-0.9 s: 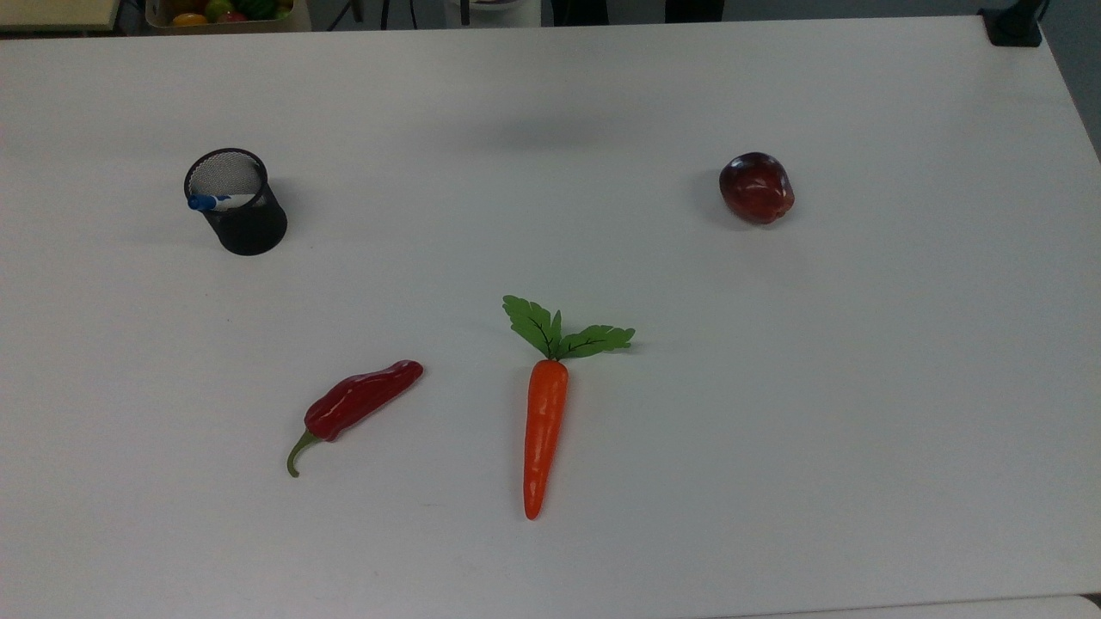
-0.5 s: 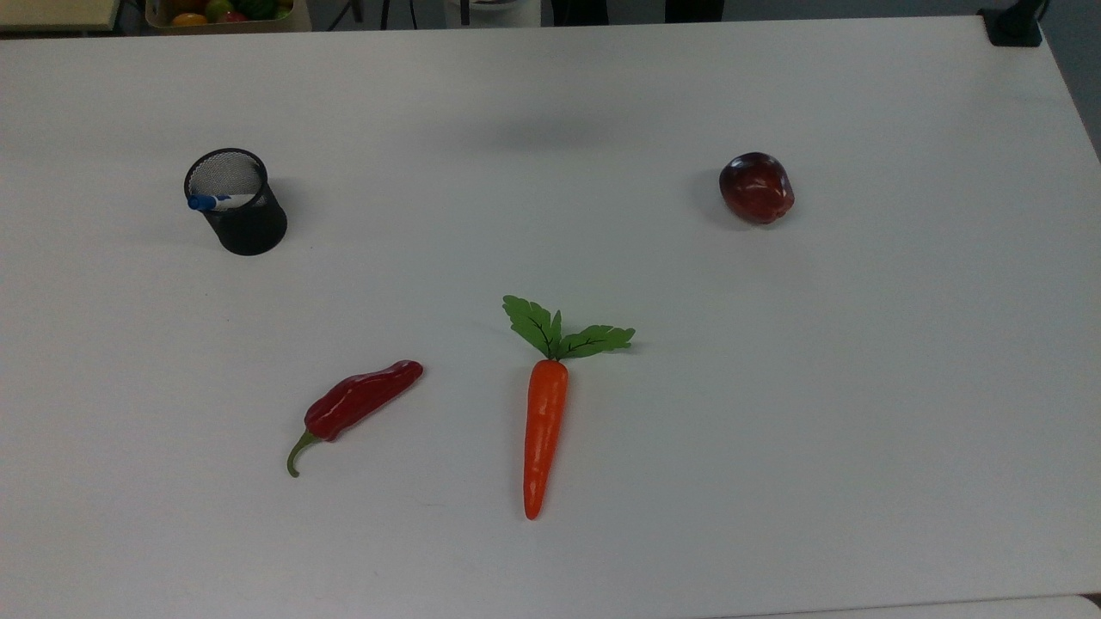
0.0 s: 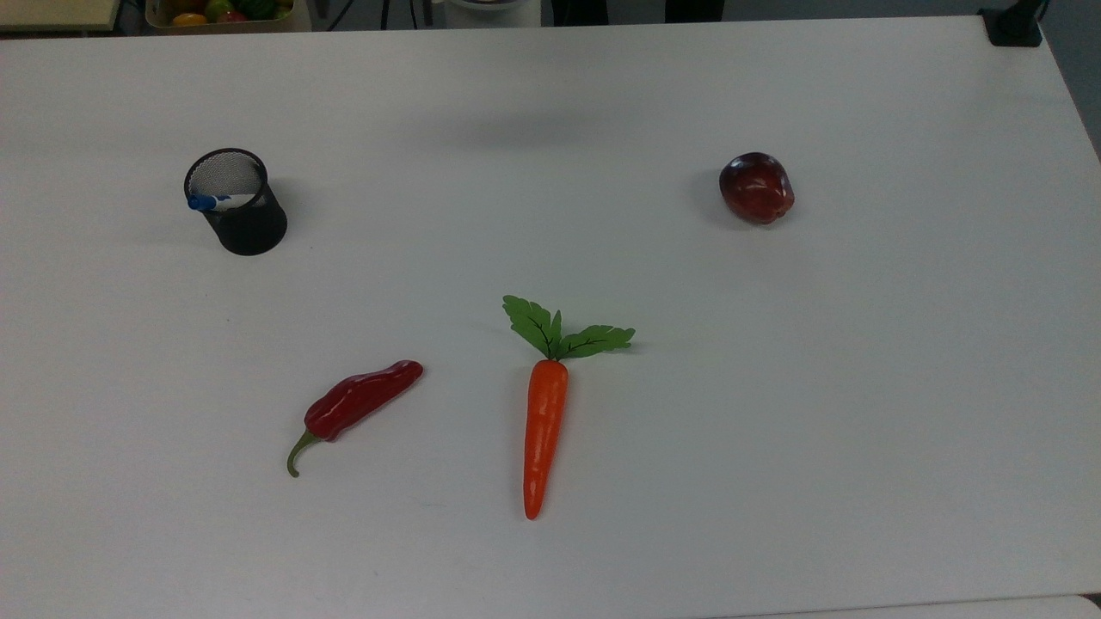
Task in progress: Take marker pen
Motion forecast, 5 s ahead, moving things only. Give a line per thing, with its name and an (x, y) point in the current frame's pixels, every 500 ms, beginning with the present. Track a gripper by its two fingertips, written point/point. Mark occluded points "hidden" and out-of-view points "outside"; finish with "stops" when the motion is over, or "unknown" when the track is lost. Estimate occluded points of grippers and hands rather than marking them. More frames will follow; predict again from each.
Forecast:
white marker pen with blue cap: (231, 203) (231, 203) (231, 203) (231, 203) (228, 203) (220, 201) (184, 185) (160, 164) (261, 168) (436, 162) (505, 177)
gripper: (331, 11)/(427, 17) (237, 41)/(327, 57) (173, 108)/(252, 132) (167, 172)/(222, 191) (184, 203)/(210, 212) (189, 206)/(203, 210) (156, 190)/(170, 195) (95, 142)/(110, 149) (231, 165)/(247, 169) (417, 176)/(432, 178) (507, 206)/(521, 206)

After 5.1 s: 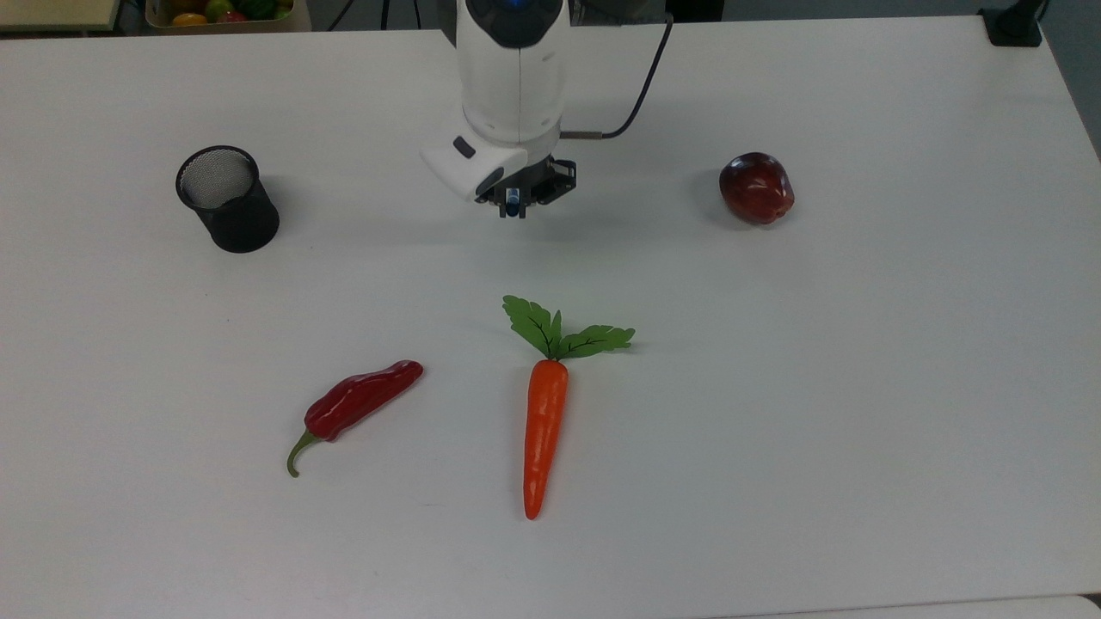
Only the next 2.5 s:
white marker pen with blue cap: (514, 179) (511, 215) stops
gripper: (508, 213)/(523, 213) (502, 234)/(527, 235) (472, 227)/(548, 229) (454, 123)/(543, 128) (386, 14)/(481, 23) (384, 16)/(479, 24)

